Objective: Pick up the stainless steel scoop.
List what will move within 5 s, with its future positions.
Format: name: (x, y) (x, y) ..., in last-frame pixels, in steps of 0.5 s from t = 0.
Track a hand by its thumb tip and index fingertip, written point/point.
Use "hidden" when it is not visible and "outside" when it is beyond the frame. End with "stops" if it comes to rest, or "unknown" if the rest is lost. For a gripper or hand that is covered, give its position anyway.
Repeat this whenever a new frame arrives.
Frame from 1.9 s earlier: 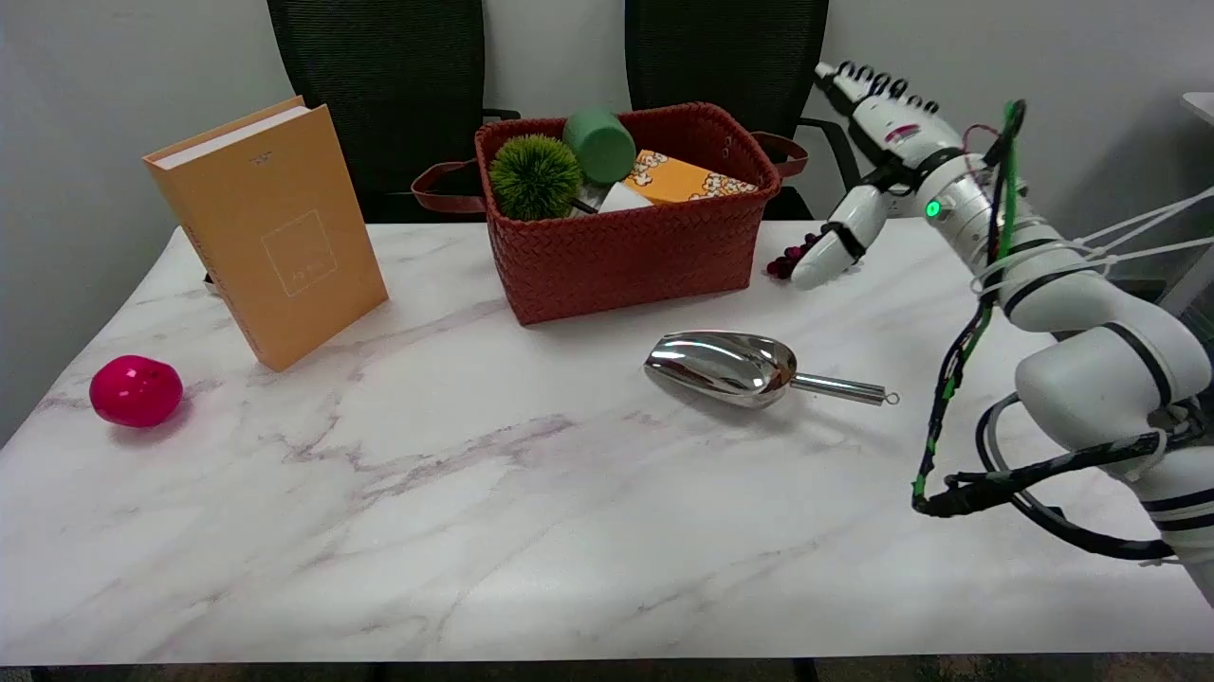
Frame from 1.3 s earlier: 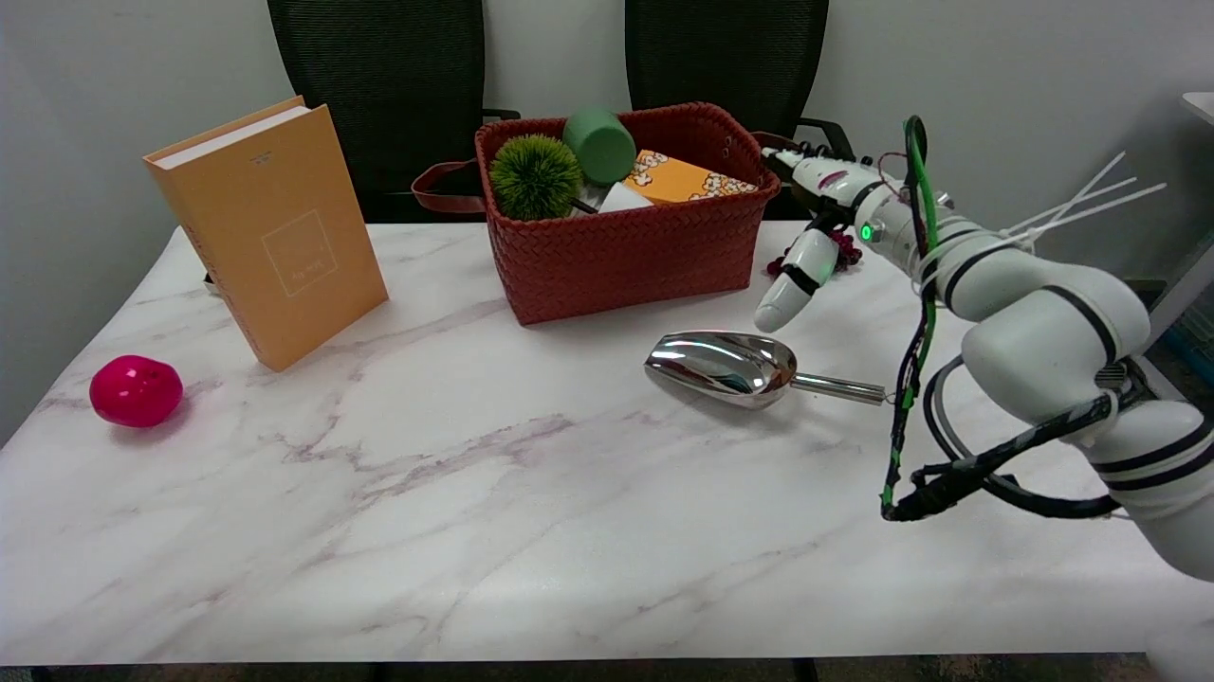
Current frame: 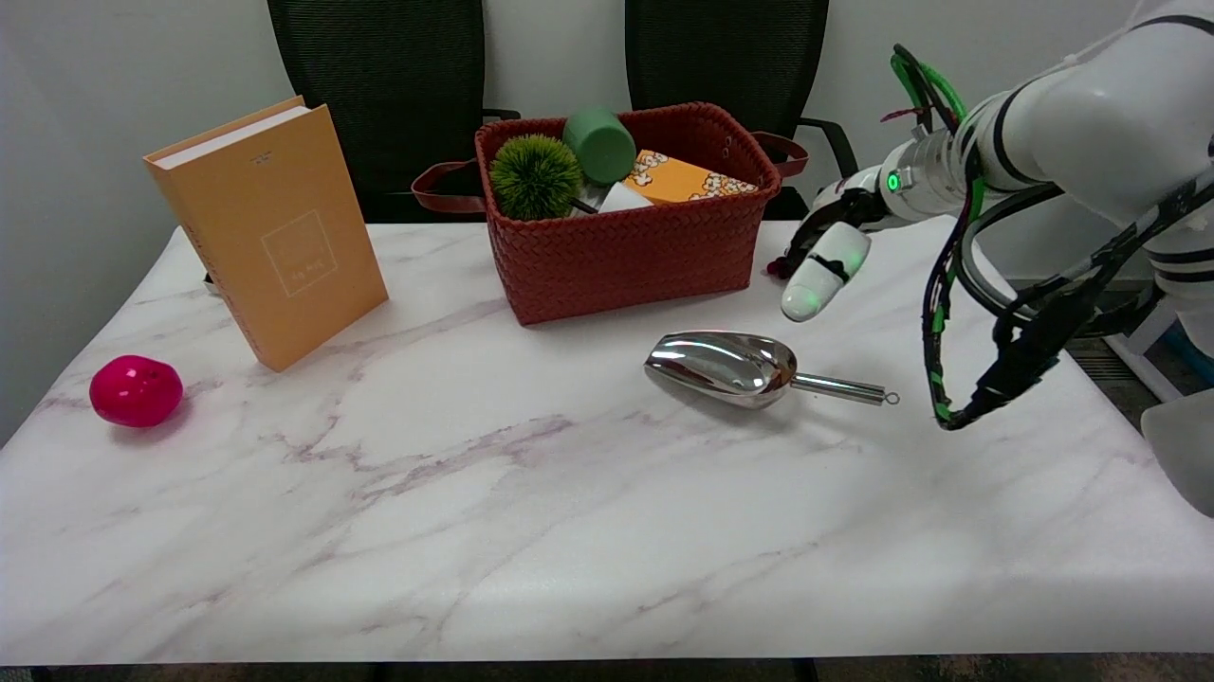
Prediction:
five-fingered robot hand: (793, 313)/(783, 269) (816, 336)/(821, 284) (819, 358)/(846, 315) (805, 362)/(853, 324) (786, 356)/(851, 324) (776, 368)/(848, 345) (770, 383)/(847, 367) (765, 386)/(848, 377) stops

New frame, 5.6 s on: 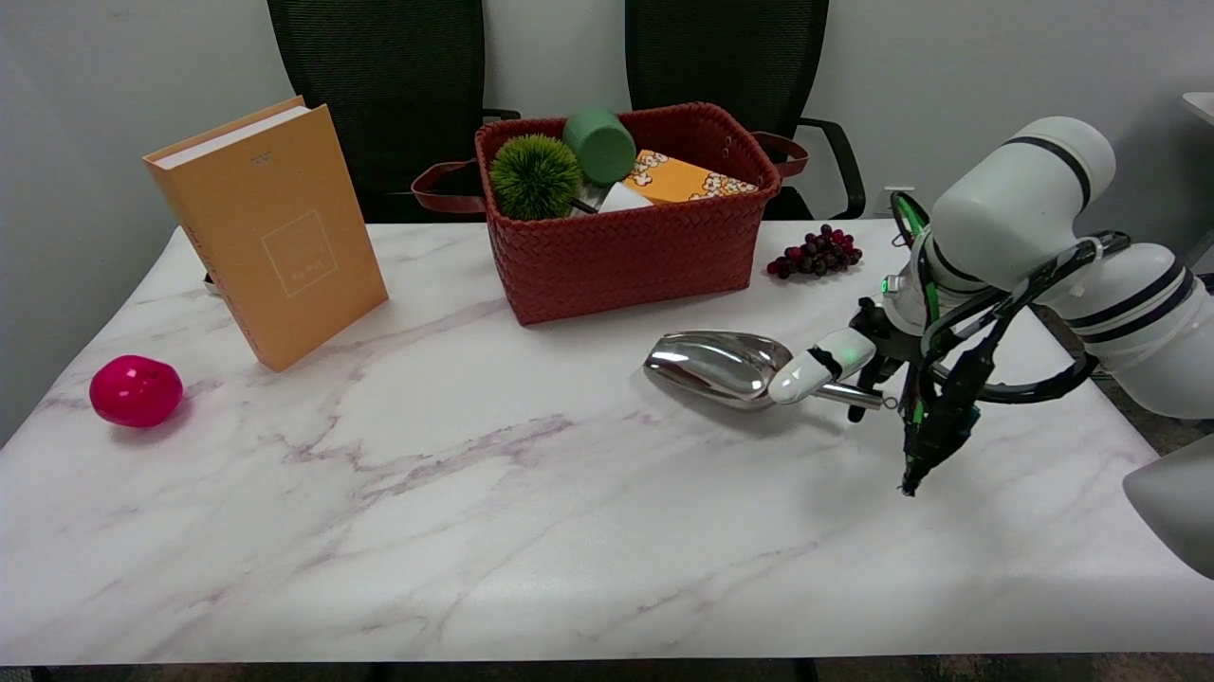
stainless steel scoop: (749, 373) (749, 370) (747, 371) (746, 371) (740, 371) (735, 373) (730, 374) (727, 375) (727, 374) (718, 362) (717, 343)
five-fingered robot hand: (776, 394)/(840, 385) (773, 392)/(839, 377) (774, 394)/(838, 373) (770, 390)/(835, 373) (763, 385)/(829, 371) (759, 381)/(827, 372) (755, 377)/(826, 373) (753, 373)/(826, 374) (751, 360)/(824, 374) (752, 323)/(810, 348) (767, 268)/(815, 284)

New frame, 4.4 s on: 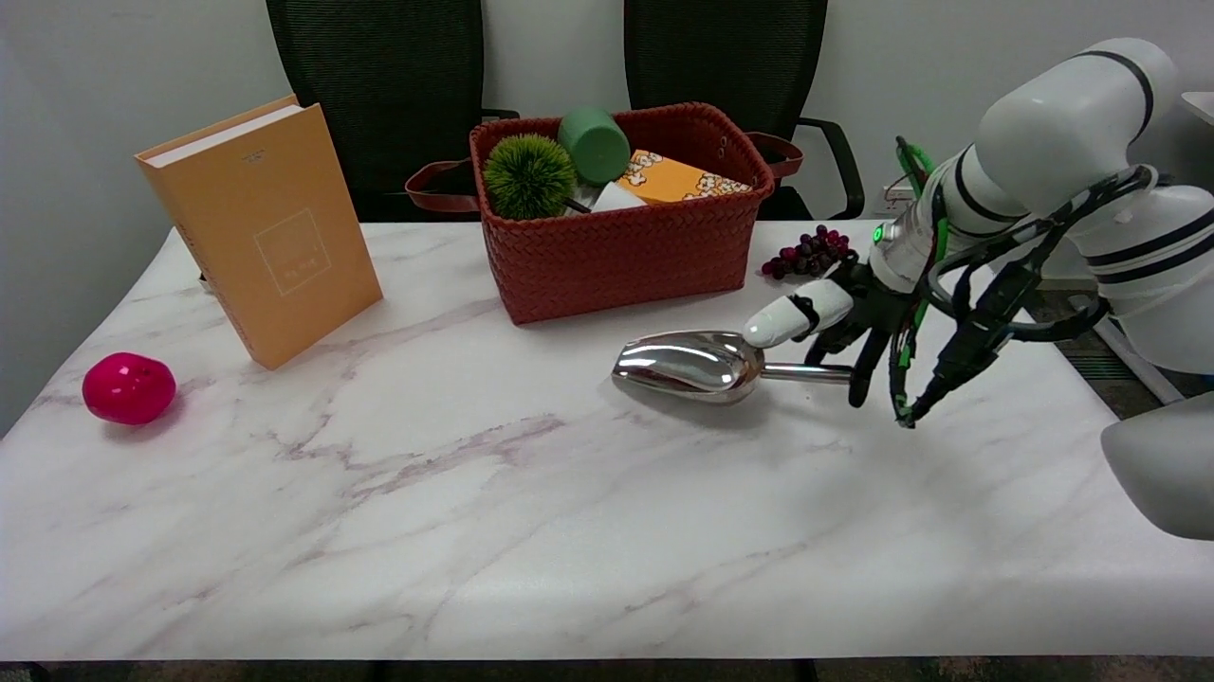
stainless steel scoop: (719, 368) (715, 339) (722, 354) stops
five-fingered robot hand: (749, 335)/(810, 362) (763, 275)/(810, 292) (782, 244)/(832, 255) (791, 236)/(837, 233) (796, 245)/(828, 222) (795, 266)/(812, 236) (797, 293)/(800, 244) (801, 330)/(789, 248) (802, 362)/(773, 262) (808, 381)/(771, 276) (816, 392)/(783, 289)

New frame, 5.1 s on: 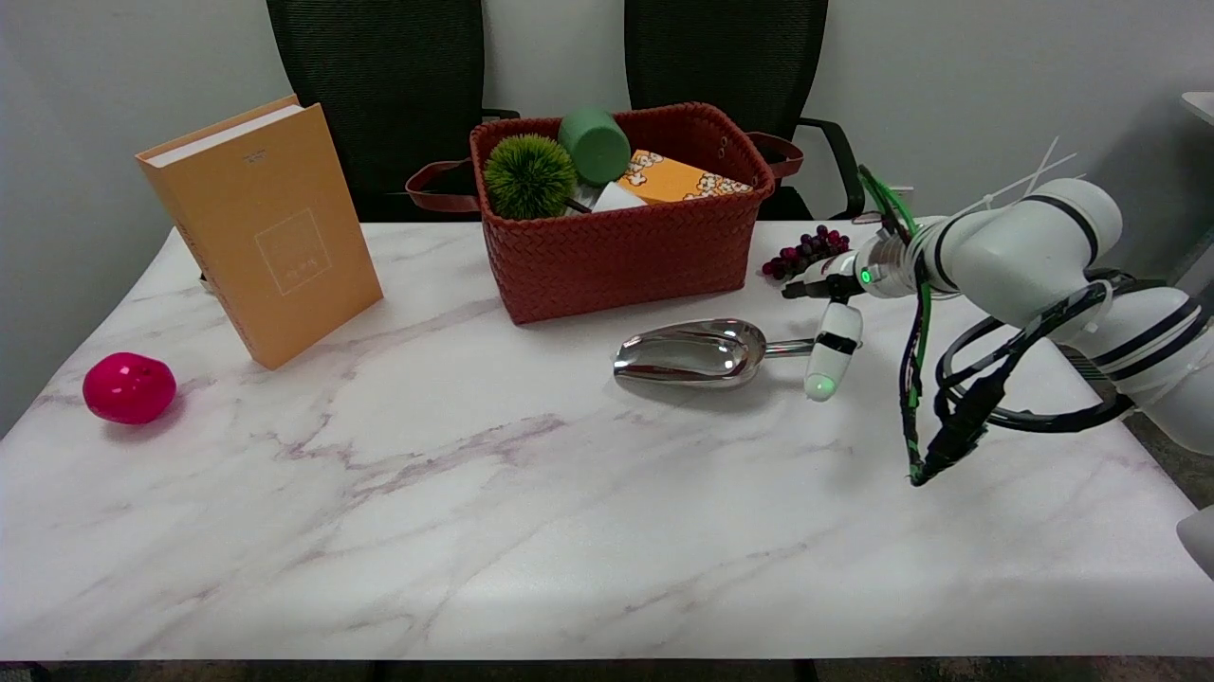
five-fingered robot hand: (818, 394)/(785, 292) (812, 402)/(780, 303) (815, 417)/(784, 322) (816, 422)/(785, 328) (814, 422)/(783, 330) (808, 424)/(782, 333) (804, 423)/(780, 334) (803, 417)/(782, 339) (802, 413)/(785, 342) stops

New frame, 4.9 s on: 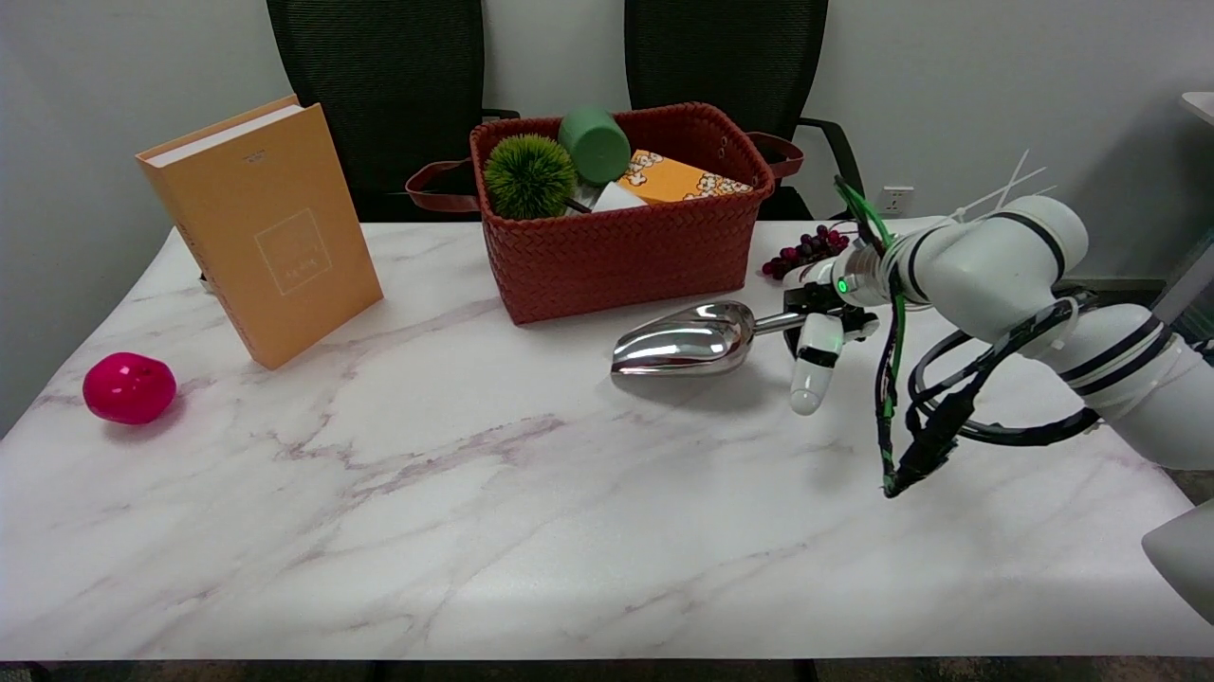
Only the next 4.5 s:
stainless steel scoop: (713, 335) (711, 334) (709, 333) (705, 330) (700, 325) (704, 318) (713, 310) (728, 299) (752, 281) (763, 257)
five-fingered robot hand: (802, 407)/(791, 345) (802, 402)/(791, 343) (791, 395)/(791, 341) (796, 398)/(789, 336) (792, 393)/(787, 330) (791, 369)/(789, 325) (794, 359)/(797, 321) (802, 348)/(810, 315) (823, 340)/(830, 307) (835, 325)/(844, 290)

